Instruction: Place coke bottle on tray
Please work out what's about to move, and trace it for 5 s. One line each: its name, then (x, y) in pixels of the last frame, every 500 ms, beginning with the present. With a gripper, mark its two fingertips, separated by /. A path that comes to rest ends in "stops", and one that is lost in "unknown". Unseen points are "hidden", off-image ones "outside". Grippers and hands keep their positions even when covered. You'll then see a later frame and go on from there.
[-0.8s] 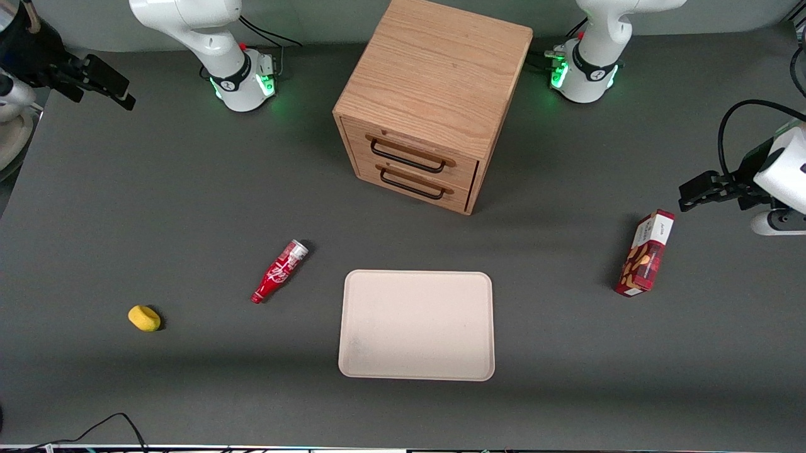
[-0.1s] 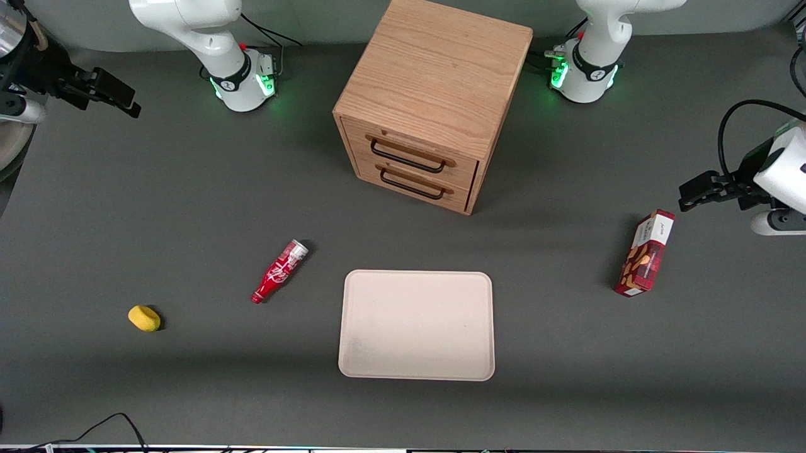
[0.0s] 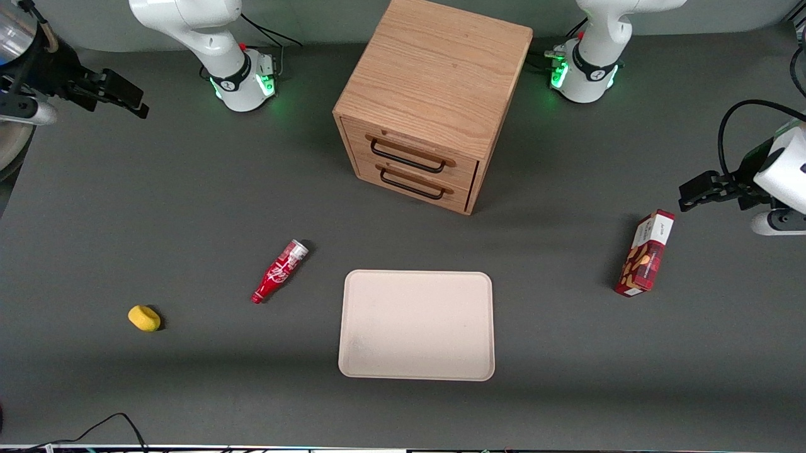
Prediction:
red coke bottle: (281, 271) (281, 271) (281, 271) (281, 271) (281, 271) (280, 270) (266, 263) (246, 234) (278, 239) (328, 260) (364, 279)
gripper: (99, 108)/(146, 115) (172, 165)/(210, 185) (244, 231)/(273, 254) (261, 248)/(287, 270) (272, 253)/(295, 273) (276, 256)/(295, 272) (273, 256)/(288, 266) (236, 225)/(257, 234) (267, 201)/(293, 206) (347, 247)/(369, 249) (358, 272)/(378, 273)

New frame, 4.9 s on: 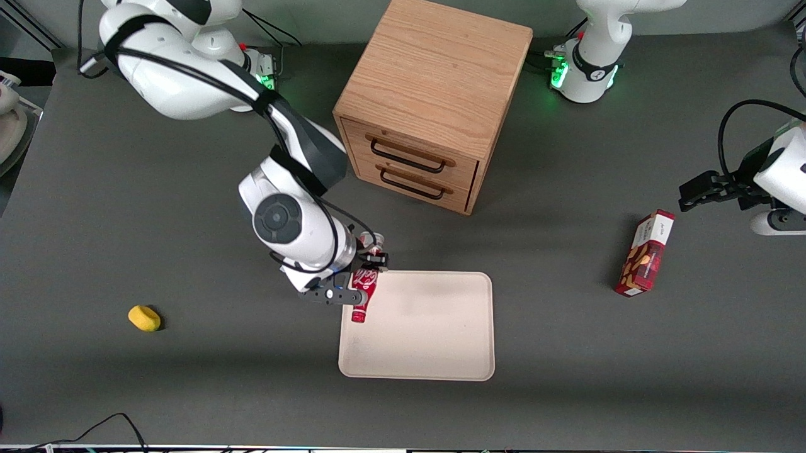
red coke bottle: (365, 276) (362, 288) (358, 301) (357, 311) (363, 312) (369, 313) stops
gripper: (361, 266)/(382, 267) (351, 287)/(370, 288) (350, 300)/(369, 301) (350, 304)/(368, 305) (350, 305)/(372, 305) (347, 304)/(380, 304) (347, 304)/(380, 304) (340, 307)/(376, 307) (251, 250)/(297, 255) (127, 144)/(177, 159) (97, 124)/(140, 138)

